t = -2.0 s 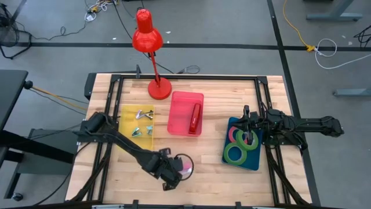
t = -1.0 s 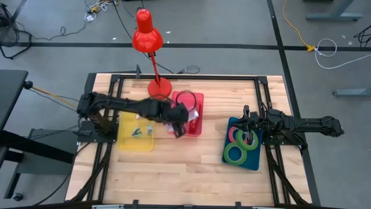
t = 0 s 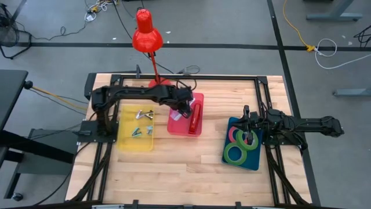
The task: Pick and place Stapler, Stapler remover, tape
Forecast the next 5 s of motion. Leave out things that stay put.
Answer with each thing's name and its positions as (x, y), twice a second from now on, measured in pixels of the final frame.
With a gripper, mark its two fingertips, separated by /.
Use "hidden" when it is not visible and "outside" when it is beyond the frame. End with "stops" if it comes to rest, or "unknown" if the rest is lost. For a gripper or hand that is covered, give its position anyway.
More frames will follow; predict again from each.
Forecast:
robot's left gripper: (180, 105)/(184, 108) (181, 106)/(185, 109) (181, 106)/(186, 109) (180, 101)/(187, 107) (181, 97)/(187, 102) (185, 106)/(187, 109) (190, 125)/(190, 125) (190, 134)/(190, 134) (190, 136)/(190, 136) (187, 138)/(187, 138) (172, 130)/(172, 130)

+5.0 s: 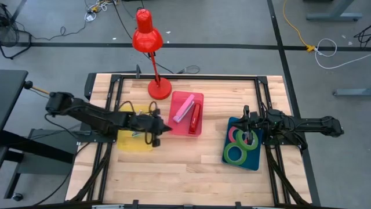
robot's left gripper: (172, 130)/(172, 130) (162, 126)/(162, 126) (156, 125)/(156, 125) (151, 124)/(151, 124) (148, 124)/(148, 124) (147, 124)/(147, 124) (146, 129)/(145, 129) stops

